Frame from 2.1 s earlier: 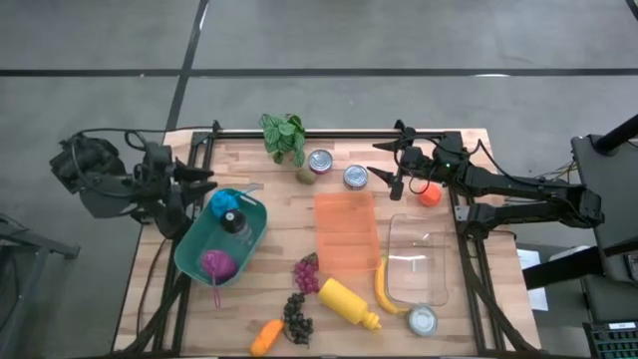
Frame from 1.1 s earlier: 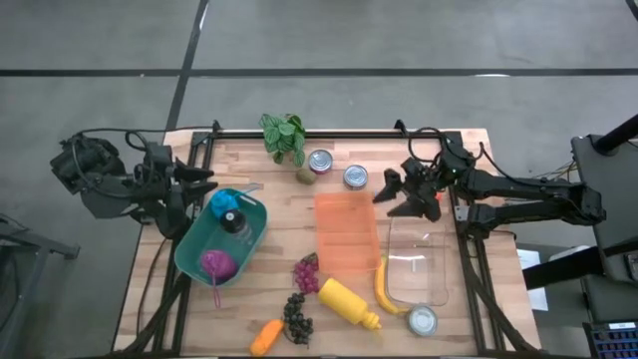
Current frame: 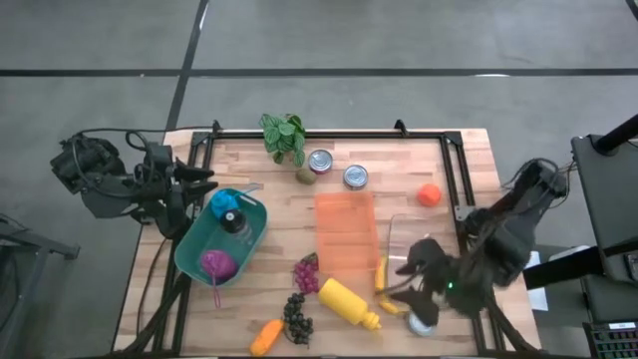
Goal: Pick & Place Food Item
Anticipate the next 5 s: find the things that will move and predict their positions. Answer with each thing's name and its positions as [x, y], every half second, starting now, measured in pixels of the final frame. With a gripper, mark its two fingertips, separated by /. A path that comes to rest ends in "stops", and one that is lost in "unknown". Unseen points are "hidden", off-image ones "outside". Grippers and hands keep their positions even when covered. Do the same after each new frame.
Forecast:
yellow squeeze bottle: [348, 303] [348, 303] [348, 303] [348, 303] [348, 303] [348, 303] [348, 303] [348, 303] [351, 303] [356, 305] [361, 311]
robot's right gripper: [391, 298]/[397, 276] [392, 335]/[401, 313] outside/[396, 347] outside/[380, 342] outside/[382, 346] outside/[377, 339] [374, 357]/[379, 335] [373, 352]/[376, 339] [375, 346]/[375, 345] stops

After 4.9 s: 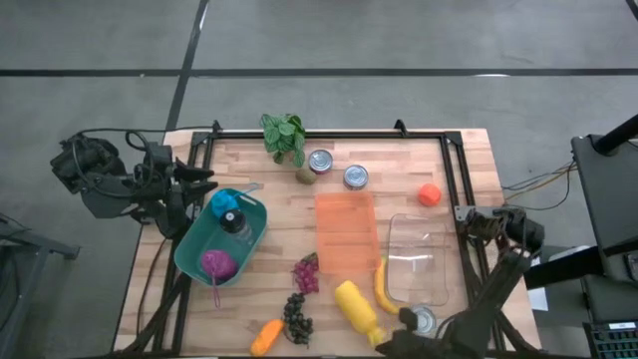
yellow squeeze bottle: [358, 310] [372, 315] [347, 291] [324, 293] [300, 290] [285, 298] [261, 307] [253, 317] [247, 310] [246, 313] [249, 307]
robot's right gripper: [375, 349]/[375, 349] [376, 328]/[376, 328] [362, 316]/[362, 316] [326, 300]/[326, 300] [306, 296]/[306, 296] [280, 300]/[280, 300] [259, 311]/[259, 311] [240, 316]/[240, 316] [239, 314]/[239, 314] [239, 312]/[239, 312] [241, 309]/[241, 309]

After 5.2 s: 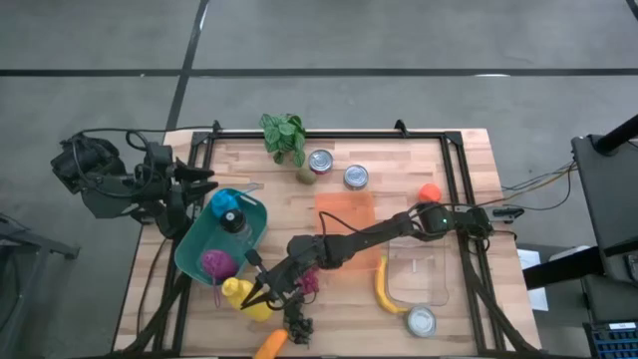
yellow squeeze bottle: [248, 300] [248, 300] [247, 300] [250, 300] [254, 300] [250, 296] [244, 288] [247, 290] stops
robot's right gripper: [241, 307]/[241, 307] [243, 303]/[243, 303] [241, 297]/[241, 297] [243, 298]/[243, 298] [246, 297]/[246, 297] [240, 291]/[240, 291] stops

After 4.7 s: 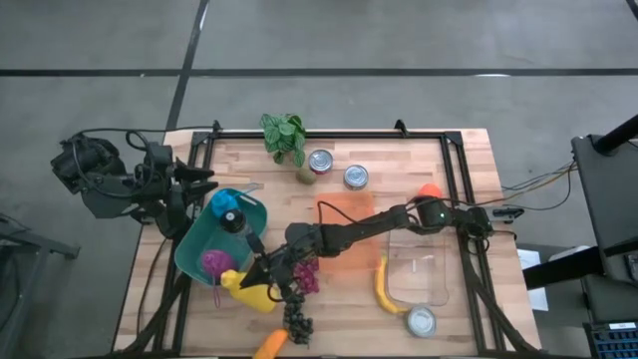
yellow squeeze bottle: [249, 291] [251, 293] [255, 292] [260, 292] [276, 284] [283, 285] [274, 305] [273, 301] [275, 289] [277, 278] [268, 245]
robot's right gripper: [240, 286]/[240, 286] [240, 286]/[240, 286] [241, 287]/[241, 287] [248, 291]/[248, 291] [290, 294]/[290, 294] [295, 293]/[295, 293] [282, 305]/[282, 305] [277, 301]/[277, 301] [273, 298]/[273, 298] [269, 276]/[269, 276] [262, 240]/[262, 240]

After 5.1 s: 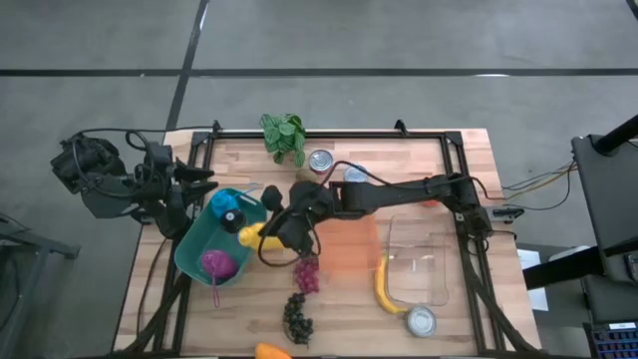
yellow squeeze bottle: [266, 237] [260, 250] [273, 247] [287, 243] [298, 240] [300, 237] stops
robot's right gripper: [259, 235]/[259, 235] [264, 234]/[264, 234] [300, 234]/[300, 234] [305, 250]/[305, 250] [308, 263]/[308, 263] [312, 257]/[312, 257] [318, 252]/[318, 252] stops

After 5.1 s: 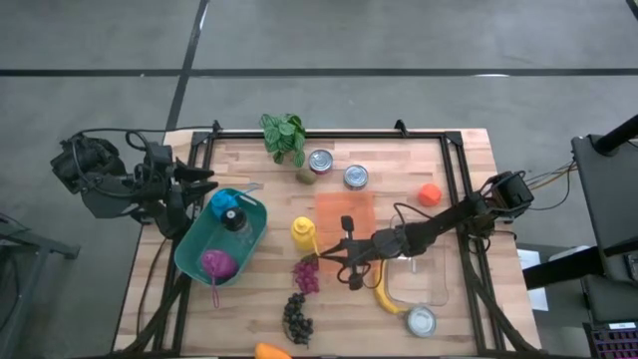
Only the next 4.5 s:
robot's left gripper: [215, 172]/[219, 183] [215, 172]/[219, 183] [215, 172]/[219, 183] [215, 172]/[219, 183] [215, 172]/[219, 183] [215, 172]/[219, 183] [215, 172]/[219, 183] [217, 176]/[219, 186] [231, 180]/[233, 195] [265, 178]/[268, 191]
robot's right gripper: [319, 256]/[319, 255] [319, 259]/[318, 247] [347, 259]/[347, 245] [378, 253]/[376, 239] [383, 255]/[380, 240] stops

